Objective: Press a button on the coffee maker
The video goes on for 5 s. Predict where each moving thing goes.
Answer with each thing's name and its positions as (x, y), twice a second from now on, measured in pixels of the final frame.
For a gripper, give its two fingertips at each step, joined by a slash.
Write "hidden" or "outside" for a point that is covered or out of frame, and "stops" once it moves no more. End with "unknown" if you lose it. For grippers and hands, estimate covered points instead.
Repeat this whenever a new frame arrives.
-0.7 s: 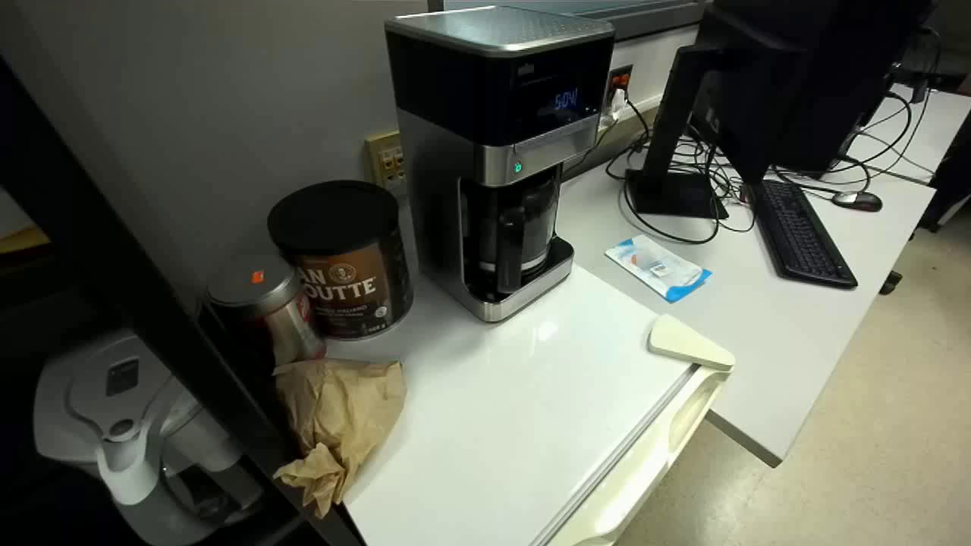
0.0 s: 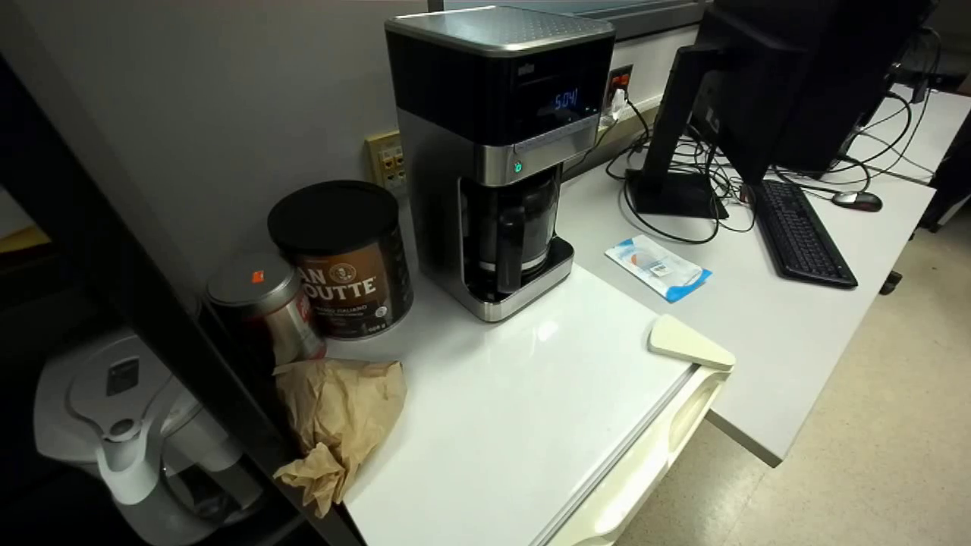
gripper: outside outside outside outside outside (858, 72)/(858, 74) (749, 88)/(749, 89) (665, 102)/(665, 103) (617, 116)/(617, 117) (593, 122)/(593, 123) (584, 126)/(584, 127)

